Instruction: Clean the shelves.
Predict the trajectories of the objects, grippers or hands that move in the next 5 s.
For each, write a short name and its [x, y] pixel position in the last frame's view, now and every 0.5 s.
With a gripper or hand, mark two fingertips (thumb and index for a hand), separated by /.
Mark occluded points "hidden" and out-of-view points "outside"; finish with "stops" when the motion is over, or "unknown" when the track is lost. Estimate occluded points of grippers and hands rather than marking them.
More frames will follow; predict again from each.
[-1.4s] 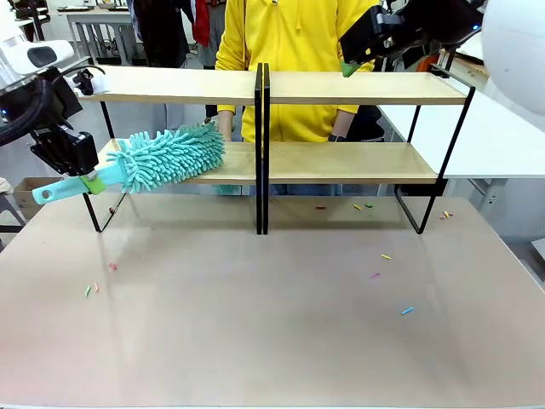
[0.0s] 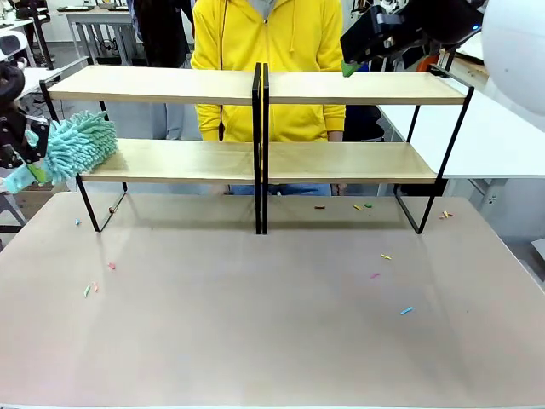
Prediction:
teal microfiber duster: [67, 150] [76, 153] [82, 159] [85, 163] hidden hidden hidden hidden [62, 136] [88, 264] [97, 273]
teal microfiber duster: hidden [269, 173] [280, 178] [300, 182] [330, 185] [360, 187] [378, 188] [378, 187] [358, 184] [279, 175] hidden
small red-brown scrap: [320, 207] [320, 207] [320, 207] [320, 207] hidden hidden hidden hidden [416, 216] stops
small yellow scrap: [357, 207] [357, 207] [357, 207] [357, 207] hidden hidden hidden hidden [414, 212] stops
small green scrap: [368, 205] [368, 205] [368, 205] [368, 205] hidden hidden hidden hidden [410, 207] stops
hand on the left: [227, 189]/[219, 195] [241, 151]/[234, 159] [269, 139]/[262, 146] [299, 137]/[292, 143] [328, 140]/[320, 146] [356, 142]/[347, 148] [370, 142]/[360, 149] [361, 140]/[352, 146] [336, 141]/[328, 146] [261, 156]/[255, 164] [254, 187]/[251, 194]
hand on the right: [332, 187]/[338, 195] [339, 176]/[343, 184] [357, 174]/[360, 184] [370, 174]/[373, 184] [373, 172]/[376, 182] [376, 170]/[379, 180] [378, 169]/[381, 179] [380, 170]/[383, 181] [379, 174]/[381, 184] [365, 186]/[366, 194] [356, 187]/[357, 195]
robot's left gripper: [49, 179]/[41, 181] [58, 183]/[51, 184] [35, 198]/[32, 198] outside outside outside outside outside outside outside outside
robot's right gripper: [401, 64]/[345, 67] [401, 64]/[345, 67] [401, 64]/[345, 67] [401, 64]/[345, 67] [401, 64]/[345, 67] [401, 64]/[345, 67] [401, 64]/[345, 67] [400, 70]/[344, 72] [427, 196]/[391, 164] [470, 225]/[439, 181] [465, 222]/[433, 179]

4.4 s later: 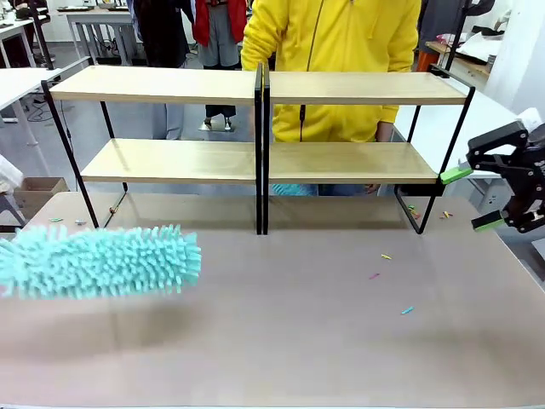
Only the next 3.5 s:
teal microfiber duster: [87, 262] [94, 272] [111, 279] [125, 291] stops
hand on the left: [262, 148]/[256, 156] [255, 187]/[251, 194] [252, 187]/[249, 194] [251, 187]/[248, 194] [257, 184]/[253, 191] [265, 184]/[262, 191] [275, 185]/[272, 192] [282, 187]/[279, 193]
hand on the right: [368, 186]/[369, 193] [356, 187]/[357, 195] [356, 187]/[358, 196] [357, 187]/[359, 195] [353, 187]/[354, 195] [354, 187]/[355, 195] [360, 188]/[361, 195] [364, 188]/[366, 196]
robot's left gripper: outside outside outside/[17, 283] [11, 242]/[23, 235] [1, 196]/[17, 201] stops
robot's right gripper: [471, 225]/[441, 181] [464, 222]/[432, 179] [467, 222]/[434, 179] [467, 223]/[434, 180] [457, 197]/[434, 144] [449, 181]/[433, 119] [450, 184]/[434, 123] [451, 185]/[434, 124]

